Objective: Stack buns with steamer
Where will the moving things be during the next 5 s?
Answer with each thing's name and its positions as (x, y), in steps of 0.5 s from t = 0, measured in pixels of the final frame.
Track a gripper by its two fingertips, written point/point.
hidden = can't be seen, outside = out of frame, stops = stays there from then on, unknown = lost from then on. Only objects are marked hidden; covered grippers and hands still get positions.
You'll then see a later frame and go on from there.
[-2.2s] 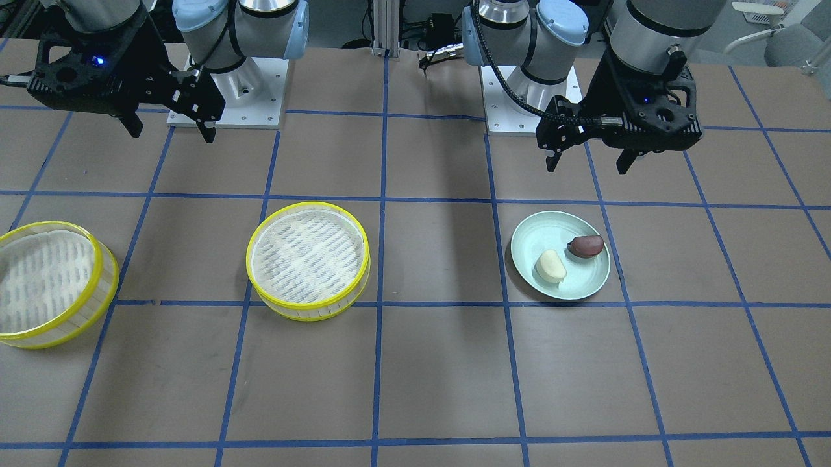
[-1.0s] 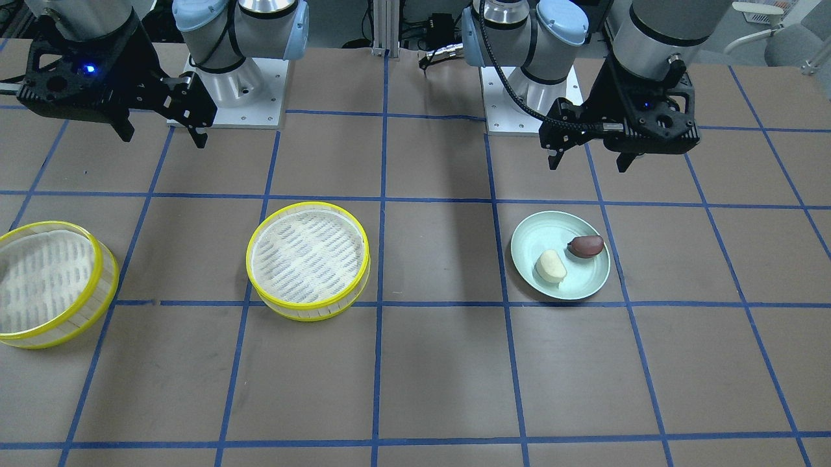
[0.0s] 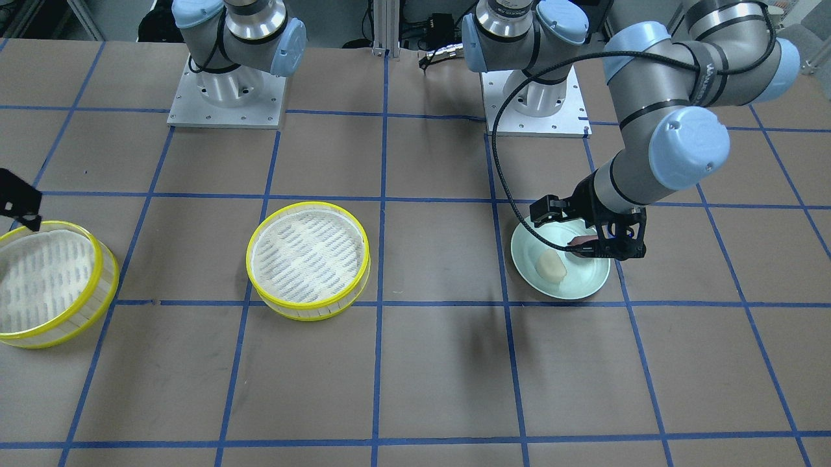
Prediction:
yellow-rimmed steamer tray: (49, 284) (49, 284) (49, 284) (48, 279) (44, 269) (56, 257) (116, 240) (177, 223) (215, 225) (259, 237) (290, 244)
white bun: (551, 266) hidden hidden hidden hidden (505, 253) hidden hidden hidden hidden hidden
robot's left gripper: (584, 222)/(537, 221) (573, 250)/(530, 250) (568, 258)/(529, 259) (553, 260)/(537, 260) (550, 259)/(546, 260) (469, 235)/(466, 235) (357, 222)/(355, 222) (343, 226)/(338, 226) (359, 237)/(324, 233) (463, 251)/(411, 249) (572, 253)/(520, 251)
robot's right gripper: (39, 223)/outside outside outside outside outside outside (24, 234)/(19, 234) (105, 210)/(100, 210) (132, 210)/(127, 210) (196, 219)/(192, 219) (234, 229)/(230, 229)

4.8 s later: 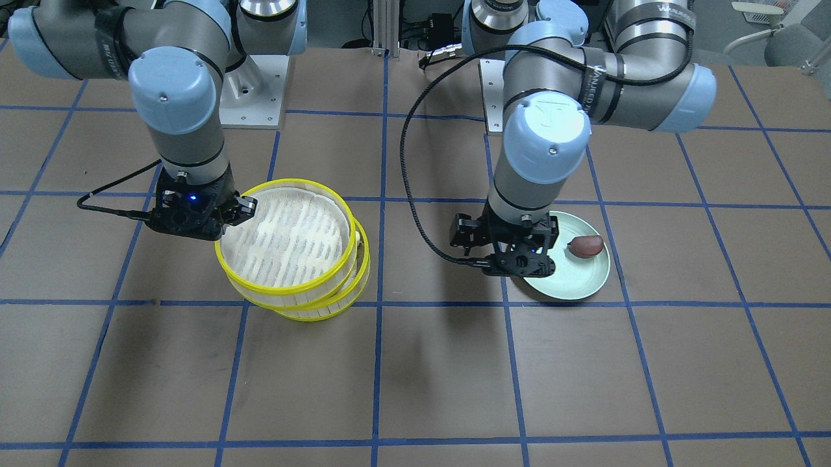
brown bun: (586, 245) (586, 245) (586, 245) (586, 245) hidden hidden hidden (505, 244) (403, 230) (326, 224) (330, 236)
robot's left gripper: (523, 252)/(470, 250) (601, 250)/(553, 245) (608, 243)/(564, 236) (604, 249)/(563, 243) (601, 254)/(569, 249) (591, 257)/(582, 256) (585, 264)/(579, 263) (512, 247)/(507, 247) (395, 227)/(390, 226) (333, 223)/(327, 222) (354, 230)/(327, 230)
robot's right gripper: (222, 228)/(218, 227) (238, 229)/(234, 228) (239, 229)/(235, 229) (241, 232)/(237, 231) (242, 235)/(225, 232) (251, 207)/(190, 200) (242, 141)/(169, 135) (241, 133)/(167, 130) (240, 132)/(166, 130) (242, 141)/(168, 140) (241, 144)/(168, 142)

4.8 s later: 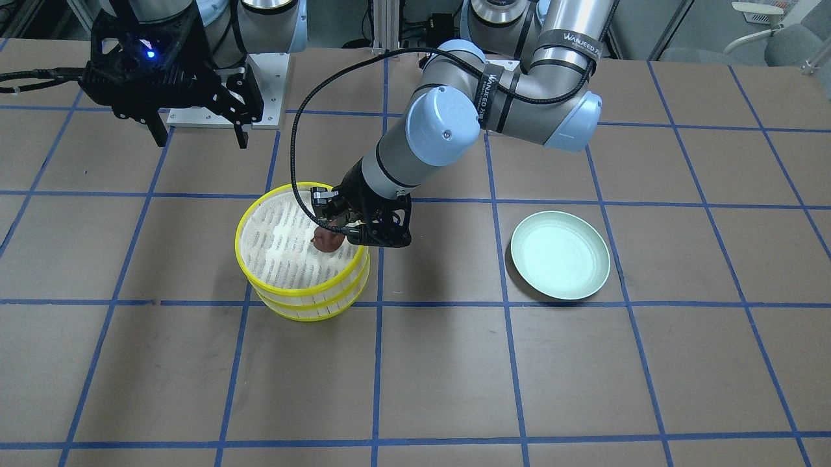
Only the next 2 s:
robot's left gripper: (336, 223)/(322, 222) (405, 245)/(359, 246) (555, 229)/(498, 236) (614, 179)/(552, 185) (618, 161)/(556, 166)

